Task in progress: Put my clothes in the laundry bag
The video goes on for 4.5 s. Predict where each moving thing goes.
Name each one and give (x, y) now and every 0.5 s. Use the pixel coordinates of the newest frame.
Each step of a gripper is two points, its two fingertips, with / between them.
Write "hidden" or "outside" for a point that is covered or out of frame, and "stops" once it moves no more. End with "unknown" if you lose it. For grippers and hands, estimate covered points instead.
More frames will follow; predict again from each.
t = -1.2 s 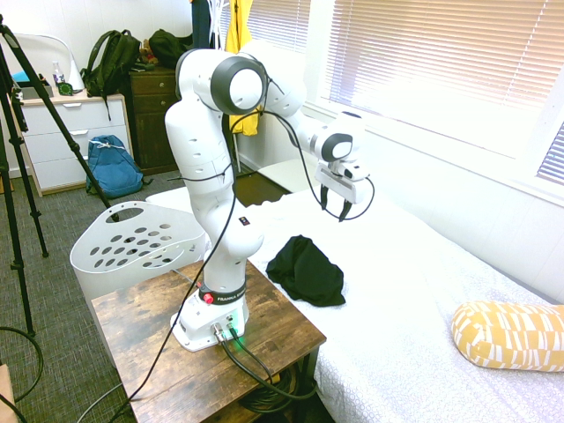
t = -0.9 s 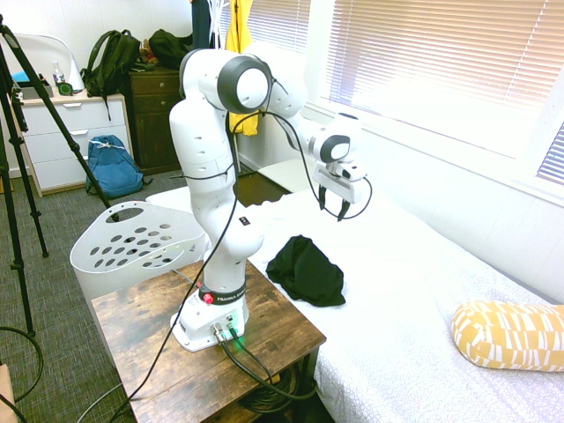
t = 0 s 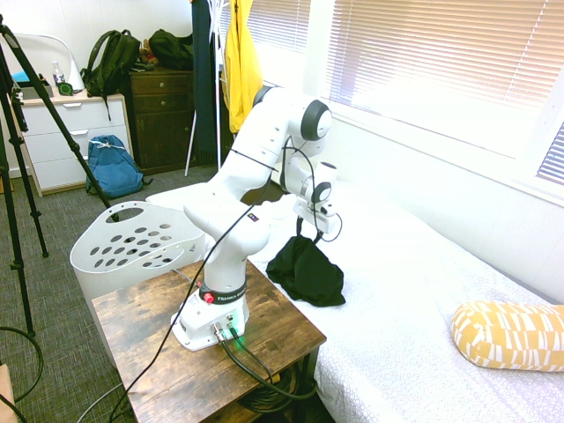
black garment: (306, 273) (306, 275) (306, 276) (306, 275) (306, 272) (300, 228) (236, 172) (168, 172) (135, 226) (142, 260)
robot gripper: (298, 236)/(314, 246) (290, 250)/(307, 260) (290, 258)/(301, 265) (294, 258)/(298, 261) (298, 247)/(301, 248) (296, 187)/(300, 189) (221, 113)/(225, 114) (162, 116)/(166, 116) (139, 174)/(142, 173) (138, 188)/(145, 184)

